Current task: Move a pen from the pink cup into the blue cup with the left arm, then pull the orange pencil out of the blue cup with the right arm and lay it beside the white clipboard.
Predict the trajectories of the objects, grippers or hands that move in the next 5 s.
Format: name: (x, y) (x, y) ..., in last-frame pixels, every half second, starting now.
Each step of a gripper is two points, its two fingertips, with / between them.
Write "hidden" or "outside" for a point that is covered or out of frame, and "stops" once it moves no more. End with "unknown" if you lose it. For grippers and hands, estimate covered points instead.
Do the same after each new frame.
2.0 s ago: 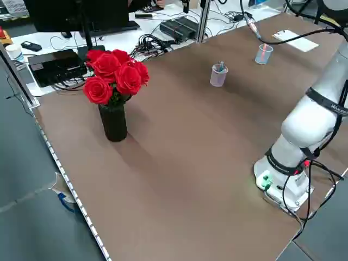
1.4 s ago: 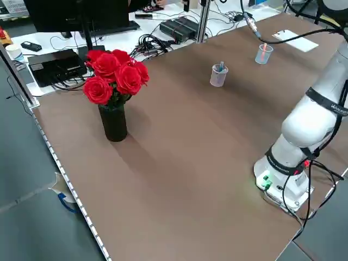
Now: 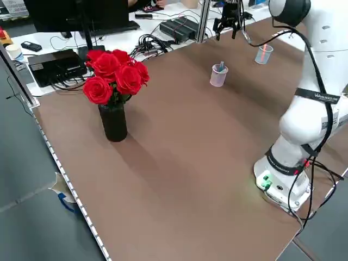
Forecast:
blue pen: (220, 73) (220, 73) (220, 73) (220, 73) (220, 73) (220, 70) (219, 67) (226, 59) (242, 47) (254, 40) (262, 41)
left gripper: (218, 40)/(233, 39) (218, 49)/(231, 48) (218, 57)/(229, 57) (218, 62)/(226, 62) (217, 64)/(224, 64) (217, 63)/(223, 63) (218, 60)/(222, 60) (225, 52)/(228, 53) (241, 37)/(244, 37) (255, 28)/(257, 29) (263, 30)/(266, 31)

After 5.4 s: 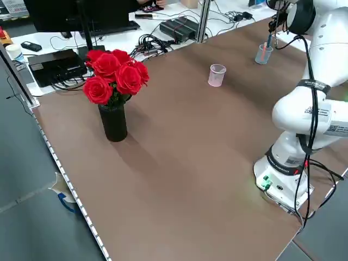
blue pen: (269, 42) (267, 47) (266, 52) stops
left gripper: (270, 32)/(272, 32) (267, 33)/(273, 33) (265, 34)/(273, 35) (262, 31)/(272, 32) (248, 25)/(260, 25) (236, 20)/(248, 19) outside outside outside (195, 9)/(211, 5) (194, 9)/(211, 5)
right gripper: outside outside outside outside outside outside outside (262, 36)/(266, 33) (263, 39)/(266, 36) (264, 43)/(266, 40) (265, 43)/(267, 41)

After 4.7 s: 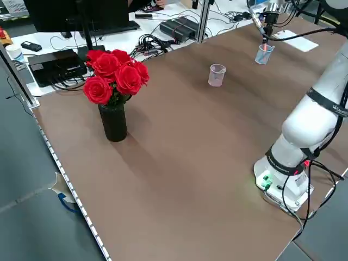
orange pencil: (264, 52) (266, 49) (267, 46) (272, 41) (285, 33) (297, 26) (296, 30) (291, 38) (287, 45) (285, 45) (283, 45)
right gripper: (264, 44)/(266, 42) (265, 42)/(267, 40) (266, 40)/(268, 39) (272, 36)/(273, 34) (283, 27)/(285, 25) (295, 18)/(297, 16) (292, 24)/(294, 22) (286, 33)/(289, 30) (281, 40)/(283, 37) (278, 41)/(281, 37) (275, 42)/(278, 37)

